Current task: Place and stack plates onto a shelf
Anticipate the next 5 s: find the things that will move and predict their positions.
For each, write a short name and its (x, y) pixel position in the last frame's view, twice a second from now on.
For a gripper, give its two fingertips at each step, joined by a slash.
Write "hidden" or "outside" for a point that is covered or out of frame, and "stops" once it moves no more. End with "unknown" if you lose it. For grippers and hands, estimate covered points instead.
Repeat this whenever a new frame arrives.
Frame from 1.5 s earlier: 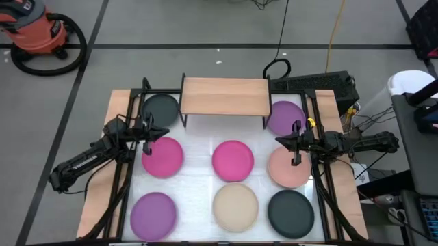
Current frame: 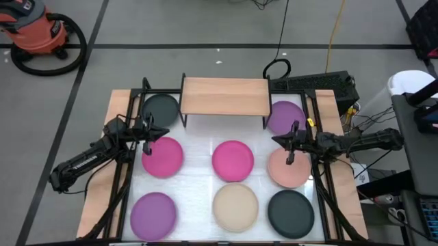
purple plate: (286, 119) (286, 119) (286, 119) (286, 119) (286, 119) (286, 118) (284, 116) (271, 104) (259, 93) (249, 84) (247, 89)
robot's right gripper: (272, 137)/(272, 137) (264, 135)/(264, 135) (268, 126)/(268, 125) (278, 134)/(281, 128) (277, 136)/(281, 129) (276, 135)/(280, 129) (279, 132)/(280, 131) (286, 114)/(286, 114) (266, 90)/(266, 90) (246, 107)/(246, 107) (244, 112)/(244, 111)

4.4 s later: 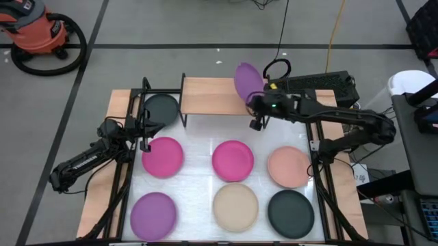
purple plate: (249, 83) (248, 88) (246, 92) (245, 97) stops
robot's left gripper: (165, 125)/(165, 125) (165, 125)/(165, 125) (165, 125)/(165, 125) (165, 125)/(165, 125) (165, 125)/(165, 125) (165, 125)/(165, 125) (165, 115)/(165, 115) (167, 114)/(168, 115) (165, 120)/(168, 125) stops
robot's right gripper: (247, 104)/(247, 104) (245, 110)/(245, 110) (242, 112)/(243, 111) (237, 113)/(237, 111) (229, 124)/(229, 123) (229, 141)/(229, 140) (258, 147)/(258, 145) (266, 152)/(266, 141) stops

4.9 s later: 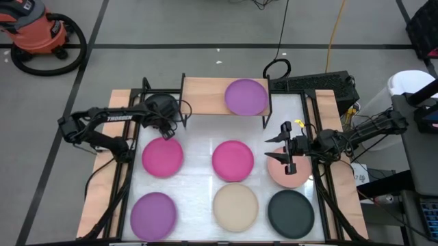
dark green plate: (161, 110) (158, 105) (152, 84) (212, 85) (241, 92) (244, 97) stops
robot's left gripper: (163, 122)/(167, 127) (165, 119)/(165, 119) (163, 98)/(163, 98) (214, 101)/(214, 102) (236, 113)/(236, 113) (236, 107)/(235, 112) (227, 97)/(228, 108) (198, 110)/(200, 122) (185, 122)/(186, 133) (186, 125)/(187, 135) (186, 125)/(187, 135)
robot's right gripper: (265, 153)/(264, 142) (265, 153)/(264, 143) (266, 153)/(265, 142) (267, 151)/(266, 140) (269, 150)/(268, 139) (269, 150)/(268, 139) (267, 152)/(267, 141) (256, 147)/(257, 137) (255, 151)/(257, 142) (264, 168)/(267, 161) (266, 171)/(269, 164)

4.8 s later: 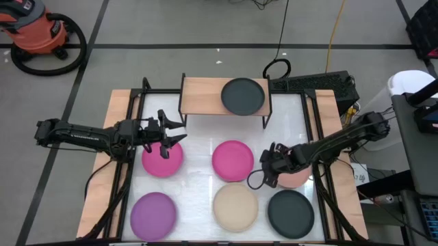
peach plate: (289, 167) (289, 167) (289, 161) (283, 151) (289, 142) (274, 113) (258, 81) (248, 83) (245, 90) stops
robot's right gripper: (265, 171)/(268, 163) (267, 170)/(271, 164) (267, 172)/(271, 165) (273, 167)/(274, 167) (280, 155)/(280, 155) (263, 129)/(263, 129) (248, 101)/(248, 101) (239, 99)/(240, 99) (240, 103)/(241, 100) (246, 110)/(249, 104) (249, 138)/(251, 131)

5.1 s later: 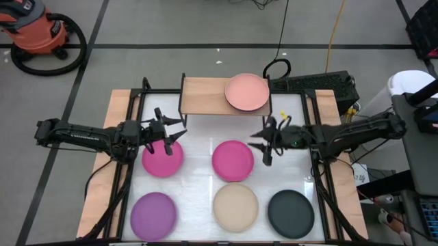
hot pink plate: (233, 161) (233, 161) (233, 161) (233, 161) (232, 147) (232, 129) (232, 112) (245, 90) stops
robot's left gripper: (185, 120)/(187, 130) (190, 128)/(191, 138) (212, 156)/(209, 166) (215, 169)/(210, 177) (218, 164)/(215, 170) (216, 160)/(216, 161) (220, 132)/(220, 133) (235, 105)/(235, 106) (234, 98)/(233, 102) (229, 86)/(229, 98) (195, 96)/(197, 109)
robot's right gripper: (248, 144)/(249, 137) (254, 149)/(255, 141) (262, 149)/(261, 142) (262, 151)/(262, 143) (261, 151)/(261, 144) (261, 152)/(261, 144) (264, 149)/(264, 141) (263, 150)/(263, 142) (263, 150)/(263, 142) (263, 150)/(263, 142) (259, 149)/(259, 142)

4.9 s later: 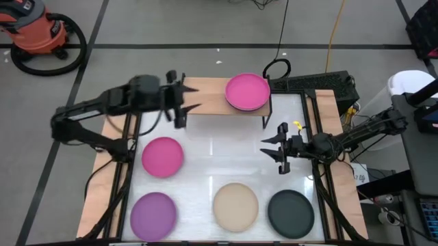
beige plate: (235, 207) (235, 207) (235, 207) (235, 207) (235, 207) (239, 203) (221, 163) (205, 87) stops
robot's left gripper: (199, 90)/(201, 103) (187, 125)/(188, 137) (187, 132)/(188, 144) (187, 132)/(188, 144) (187, 133)/(188, 144) (187, 133)/(188, 145) (187, 135)/(187, 147) (180, 136)/(181, 149) (179, 135)/(180, 147) stops
robot's right gripper: (261, 149)/(261, 142) (245, 161)/(245, 154) (241, 179)/(241, 173) (239, 183)/(239, 178) (238, 187)/(238, 182) (238, 182)/(238, 182) (225, 136)/(225, 136) (221, 71)/(221, 71) stops

